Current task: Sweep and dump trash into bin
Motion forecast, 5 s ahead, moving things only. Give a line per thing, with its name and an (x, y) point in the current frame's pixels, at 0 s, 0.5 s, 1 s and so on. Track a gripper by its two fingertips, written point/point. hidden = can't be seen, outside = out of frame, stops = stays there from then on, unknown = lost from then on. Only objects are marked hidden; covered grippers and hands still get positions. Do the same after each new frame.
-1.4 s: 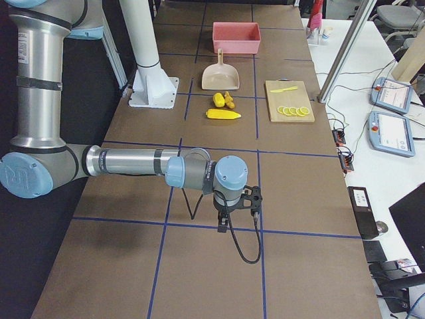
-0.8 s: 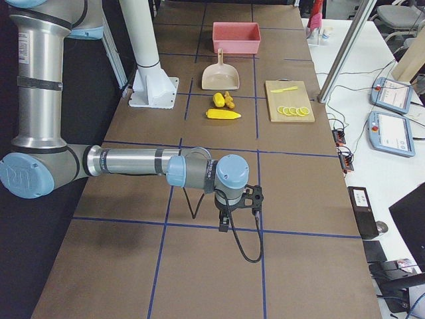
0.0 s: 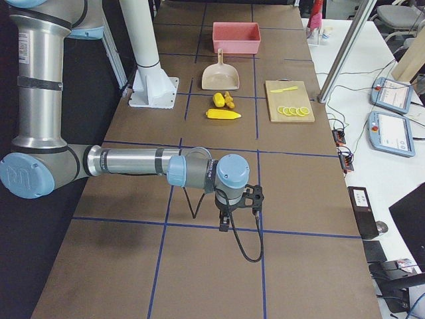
robot's left gripper: outside outside outside (251, 6)/(245, 10) (254, 10)/(245, 15) (250, 17)/(240, 20) (248, 24)/(237, 26) (248, 25)/(237, 27) (248, 25)/(237, 27) (248, 25)/(237, 27) (246, 28)/(235, 30)
robot's right gripper: (225, 201)/(223, 225) (226, 200)/(224, 224) (230, 197)/(228, 221) (237, 189)/(237, 212) (235, 183)/(236, 206) (229, 161)/(227, 182) (215, 156)/(212, 174) (207, 159)/(204, 175) (204, 162)/(200, 177) (200, 169)/(198, 176) (198, 169)/(197, 173)

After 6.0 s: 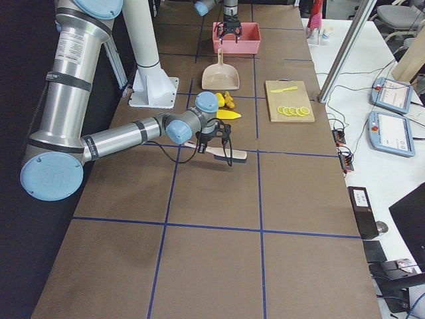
beige hand brush with dark bristles: (221, 153) (225, 143) (227, 135) (227, 133) (227, 130) (226, 127) (225, 124) (223, 122) stops
beige dustpan: (220, 75) (220, 75) (221, 75) (221, 75) (221, 74) (223, 73) (226, 71) (229, 70) (230, 71) (225, 73) (222, 75)
robot's left gripper: (235, 45)/(222, 46) (228, 52)/(215, 52) (223, 58)/(210, 58) (222, 61)/(209, 61) (222, 63)/(211, 63) (220, 63)/(215, 63) (222, 61)/(218, 61) (227, 58)/(223, 58) (230, 57)/(226, 58) (226, 57)/(222, 58) (221, 59)/(216, 59)
robot's right gripper: (204, 148)/(203, 153) (209, 136)/(208, 141) (210, 131)/(209, 136) (211, 129)/(209, 133) (210, 125)/(209, 130) (210, 124)/(209, 129) (209, 119)/(208, 123) (208, 118)/(207, 122) stops

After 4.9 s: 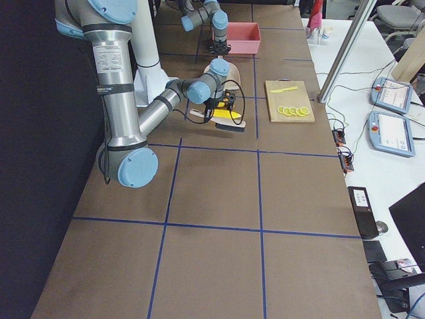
beige hand brush with dark bristles: (222, 122) (218, 120) (215, 119) (213, 117) (213, 112) (213, 105) (213, 99) (213, 92) (213, 88) (213, 84) (214, 83)
yellow corn cob: (222, 114) (223, 114) (223, 114) (223, 113) (223, 110) (223, 104) (222, 97) (221, 91) (220, 88) stops
yellow toy potato: (218, 100) (218, 100) (218, 100) (218, 100) (218, 98) (217, 94) (216, 90) (214, 84) (213, 81) stops
tan ginger root: (229, 100) (229, 100) (229, 100) (229, 100) (229, 99) (228, 95) (228, 91) (229, 84) (228, 81) stops
robot's right gripper: (206, 118)/(206, 121) (205, 114)/(205, 118) (199, 115)/(199, 118) (198, 115)/(198, 118) (198, 110)/(198, 112) (199, 102)/(199, 105) (199, 97)/(199, 100) (199, 91)/(199, 94) (199, 86)/(199, 89) (199, 83)/(200, 86) (199, 82)/(200, 84)

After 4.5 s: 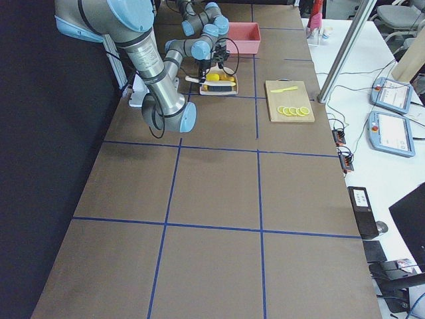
beige hand brush with dark bristles: (213, 84) (214, 83) (216, 81) (221, 80) (226, 82) (230, 84) (234, 86) (238, 88) (241, 90) (240, 104) (239, 120)
beige dustpan: (219, 80) (220, 81) (220, 82) (220, 82) (220, 81) (220, 80) (222, 70) (224, 56) (226, 42) (227, 31) (228, 19)
yellow corn cob: (220, 84) (220, 86) (220, 87) (220, 87) (220, 86) (220, 85) (222, 75) (225, 61) (227, 46) (228, 35) (229, 24)
robot's left gripper: (220, 64)/(216, 64) (221, 66)/(217, 66) (222, 69)/(218, 68) (221, 70)/(217, 69) (220, 71)/(216, 71) (220, 71)/(216, 70) (227, 66)/(222, 66) (228, 53)/(224, 53) (223, 37)/(218, 37) (225, 22)/(220, 22) (228, 10)/(223, 10)
robot's right gripper: (199, 83)/(200, 86) (199, 82)/(200, 84) (203, 80)/(203, 83) (207, 78)/(207, 81) (211, 79)/(211, 82) (215, 83)/(215, 87) (219, 84)/(219, 88) (221, 86)/(221, 89) (225, 89)/(224, 92) (229, 92)/(229, 96) (224, 116)/(224, 120)

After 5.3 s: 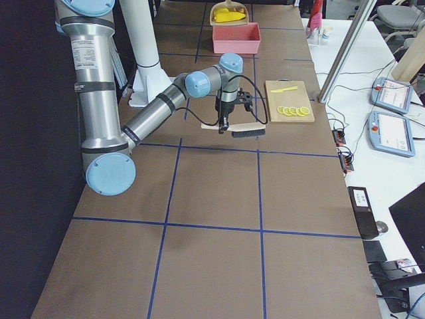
beige hand brush with dark bristles: (238, 129) (236, 137) (234, 144) (232, 148) (231, 150) (230, 151) (230, 151) (230, 151) (229, 157) (229, 163) (227, 165)
beige dustpan: (229, 13) (232, 9) (235, 5) (239, 3) (244, 2) (245, 2) (244, 3) (243, 4) (242, 6) stops
yellow corn cob: (229, 17) (232, 13) (235, 9) (239, 6) (244, 6) hidden hidden hidden hidden hidden hidden
yellow toy potato: (221, 12) (224, 8) (228, 4) (231, 2) (236, 1) (236, 8) (232, 22) (228, 35) hidden hidden hidden
tan ginger root: (236, 11) (239, 8) (242, 4) (246, 2) (250, 1) (251, 9) (247, 24) (244, 39) (247, 39) stops
robot's left gripper: (229, 5)/(225, 5) (232, 1)/(228, 1) outside outside outside outside outside outside outside outside outside
robot's right gripper: (220, 129)/(221, 133) (217, 144)/(218, 148) (216, 148)/(217, 153) (213, 149)/(214, 153) (212, 151)/(213, 155) (212, 152)/(212, 157) (211, 151)/(212, 156) (211, 151)/(212, 156) (212, 151)/(212, 156) (209, 157)/(209, 162) (210, 162)/(209, 167)

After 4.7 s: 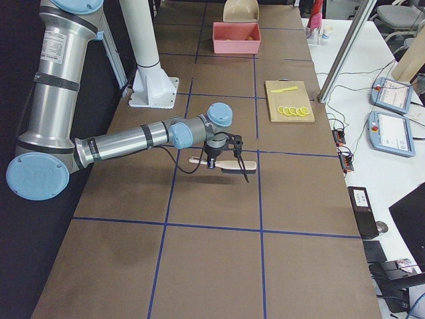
beige hand brush with dark bristles: (228, 165) (226, 164) (222, 165) (220, 167) (218, 168) stops
beige dustpan: (241, 10) (241, 9) (242, 9) (242, 12) (240, 18) (238, 25) (234, 36) (230, 48) (226, 61) (226, 69) (228, 74)
robot's left gripper: outside (240, 1)/(236, 1) (239, 2)/(235, 2) (239, 3)/(235, 3) (237, 7)/(233, 7) (236, 15)/(231, 15) (231, 27)/(227, 26) (229, 39)/(224, 39) (228, 50)/(224, 50) (228, 57)/(224, 57) (230, 61)/(226, 61)
robot's right gripper: (210, 162)/(209, 167) (209, 161)/(208, 166) (206, 159)/(206, 163) (203, 163)/(202, 168) (201, 167)/(199, 171) (201, 163)/(199, 172) (207, 154)/(203, 170) (219, 152)/(214, 169) (222, 152)/(217, 169) stops

